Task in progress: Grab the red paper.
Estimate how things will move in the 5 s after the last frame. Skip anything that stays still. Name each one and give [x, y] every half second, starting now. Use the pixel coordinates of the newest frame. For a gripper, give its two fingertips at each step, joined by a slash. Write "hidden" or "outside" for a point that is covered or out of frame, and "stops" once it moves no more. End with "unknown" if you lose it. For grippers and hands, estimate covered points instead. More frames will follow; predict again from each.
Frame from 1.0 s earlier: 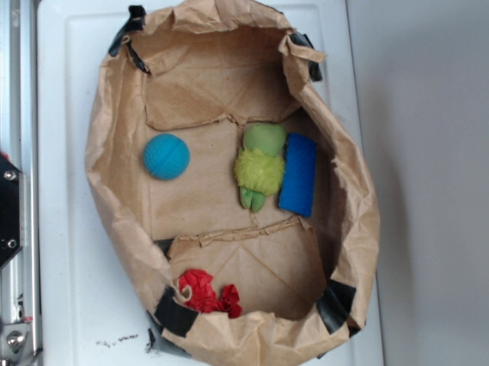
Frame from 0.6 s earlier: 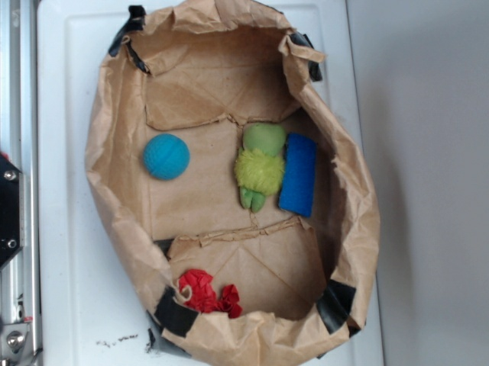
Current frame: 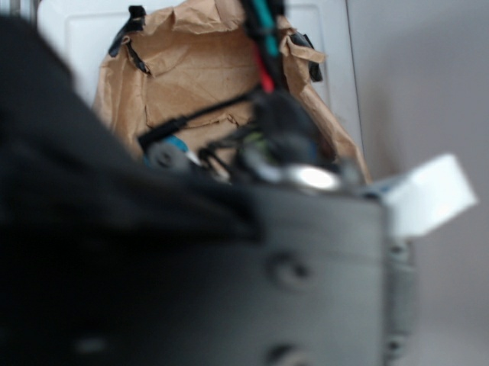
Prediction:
crumpled red paper: hidden hidden hidden [209, 294] [209, 294] [209, 294] [209, 294] [207, 294] [201, 294] hidden [199, 294]
black robot gripper: [172, 221]/[218, 286] [220, 221]/[262, 286] [220, 193]/[258, 255] [204, 158]/[238, 216] [193, 171]/[226, 223] [189, 196]/[220, 242] [177, 225]/[216, 266] [165, 251]/[208, 287] [154, 258]/[186, 294] [150, 258]/[172, 280] [143, 233]/[160, 253]

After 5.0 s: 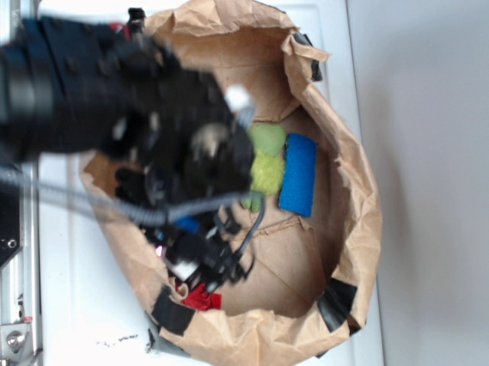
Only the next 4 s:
black robot gripper: [143, 233]/[160, 253] [130, 213]/[148, 234] [145, 249]/[183, 285] [172, 256]/[216, 290] [202, 257]/[248, 289] [208, 265]/[252, 299] [196, 271]/[238, 309] [187, 277]/[220, 311] [187, 280]/[211, 306]

